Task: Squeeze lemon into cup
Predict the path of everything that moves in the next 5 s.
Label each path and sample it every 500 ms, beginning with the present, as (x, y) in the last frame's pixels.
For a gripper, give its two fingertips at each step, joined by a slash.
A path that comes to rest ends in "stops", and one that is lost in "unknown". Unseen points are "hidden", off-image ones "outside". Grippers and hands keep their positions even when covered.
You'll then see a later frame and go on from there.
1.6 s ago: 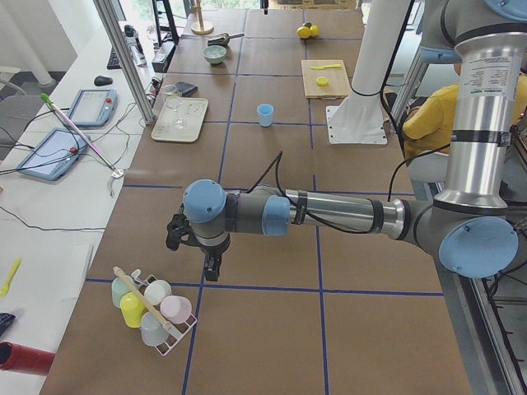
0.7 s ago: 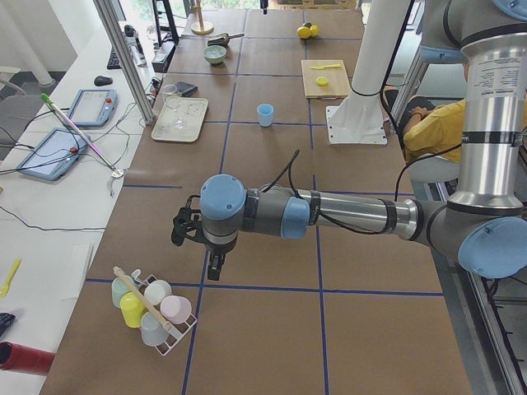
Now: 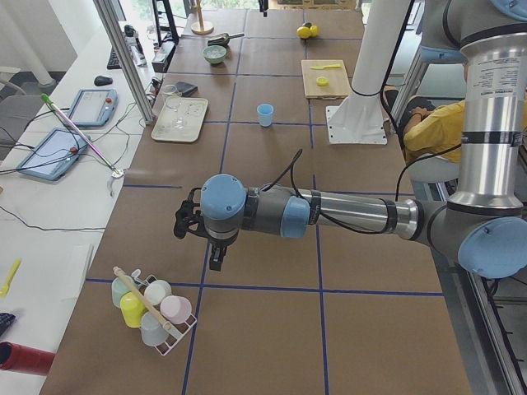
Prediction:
robot's left gripper: (218, 261)/(226, 231) (220, 246)/(230, 218) (223, 235)/(233, 209) (224, 229)/(233, 203) stops
robot's right gripper: (264, 15)/(261, 10) (265, 19)/(262, 15) (276, 34)/(271, 30) (291, 54)/(287, 50) (310, 70)/(307, 66) (320, 76)/(318, 69) (323, 78)/(322, 70) (322, 83)/(321, 74) (321, 83)/(320, 75) stops

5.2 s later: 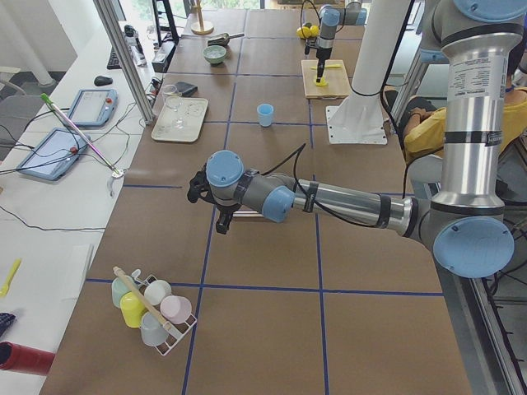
yellow lemon slice: (320, 80) (319, 77) (318, 75) (307, 80) (293, 88) (280, 99) (271, 106) (267, 110) hidden hidden hidden
robot's left gripper: (226, 228)/(235, 203) (226, 228)/(235, 203) (226, 228)/(235, 202) (226, 227)/(235, 202) (225, 226)/(235, 201) (225, 225)/(235, 200) (225, 225)/(235, 200) (225, 223)/(235, 198) (228, 220)/(237, 196) (238, 215)/(243, 195) (241, 223)/(244, 204)
robot's right gripper: (317, 81)/(317, 75) (317, 77)/(317, 73) (316, 75)/(317, 71) (308, 77)/(309, 74) (288, 91)/(290, 87) (270, 104)/(273, 99) (261, 108)/(265, 104) (262, 110)/(268, 103) (258, 103)/(265, 97) (252, 76)/(258, 70) (253, 69)/(259, 63)

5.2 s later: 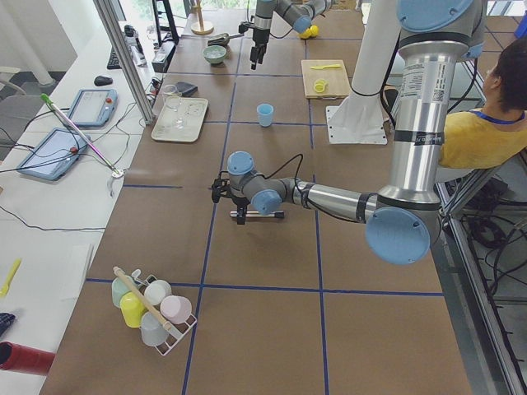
steel muddler with black tip: (257, 214) (257, 214) (256, 203) (254, 171) (252, 130) (254, 107) (257, 83) (255, 88) (253, 94) (256, 91) (258, 89)
robot's left gripper: (242, 223)/(245, 206) (243, 224)/(246, 209) (243, 214)/(245, 208) (239, 171)/(240, 165) (242, 115)/(245, 110) (245, 79)/(249, 74) (247, 77)/(250, 73) (244, 83)/(247, 78) (246, 90)/(248, 86) (251, 96)/(253, 92) (252, 97)/(254, 93)
robot's right gripper: (253, 68)/(259, 62) (254, 68)/(260, 62) (254, 68)/(260, 63) (254, 68)/(260, 62) (253, 64)/(259, 59) (250, 57)/(256, 51) stops

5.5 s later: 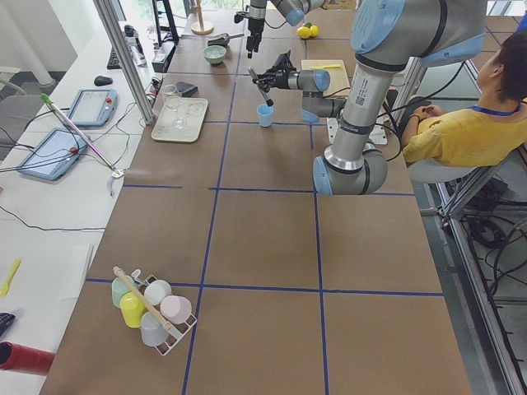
steel muddler with black tip: (261, 86) (255, 96) (249, 105) (248, 130) (250, 170) (253, 207) (251, 213) (250, 220) stops
robot's left gripper: (253, 82)/(255, 78) (246, 65)/(249, 61) (237, 93)/(241, 89) (235, 146)/(237, 141) (239, 194)/(240, 189) (238, 217)/(239, 212) (237, 224)/(238, 219) (237, 225)/(238, 220) (237, 225)/(238, 220) (237, 228)/(239, 218) (231, 220)/(235, 203)

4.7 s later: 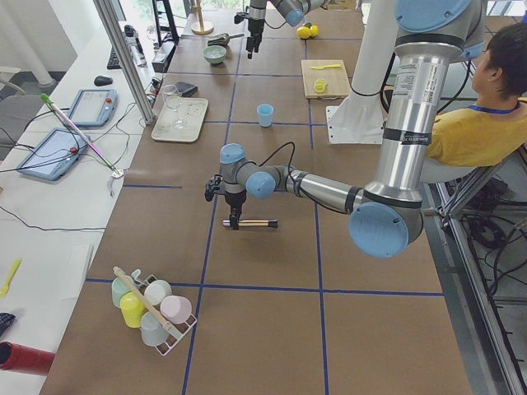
robot's left gripper: (236, 229)/(239, 216) (224, 215)/(229, 197) (210, 231)/(221, 209) (207, 271)/(224, 246) (212, 278)/(225, 250) (216, 277)/(227, 248) (222, 279)/(233, 250) (224, 278)/(234, 250) (220, 274)/(230, 246) (215, 271)/(227, 244) (215, 264)/(226, 237)
robot's right gripper: (249, 57)/(255, 51) (251, 55)/(257, 50) (253, 44)/(257, 37) (257, 25)/(257, 18) (264, 9)/(261, 2) (273, 9)/(270, 3) stops

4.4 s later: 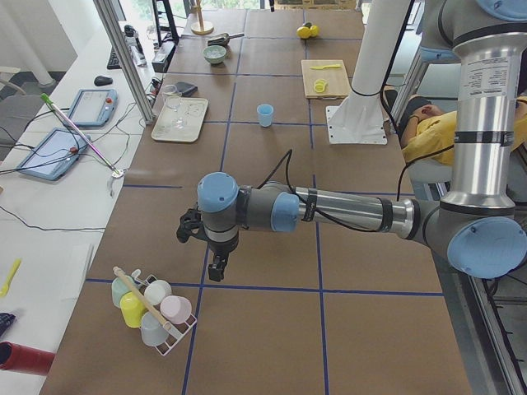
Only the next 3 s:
robot's left gripper: (218, 275)/(230, 247) (213, 264)/(225, 237) (220, 267)/(230, 240) (220, 265)/(231, 239) (220, 265)/(231, 238) (221, 266)/(232, 239) (225, 269)/(235, 242)

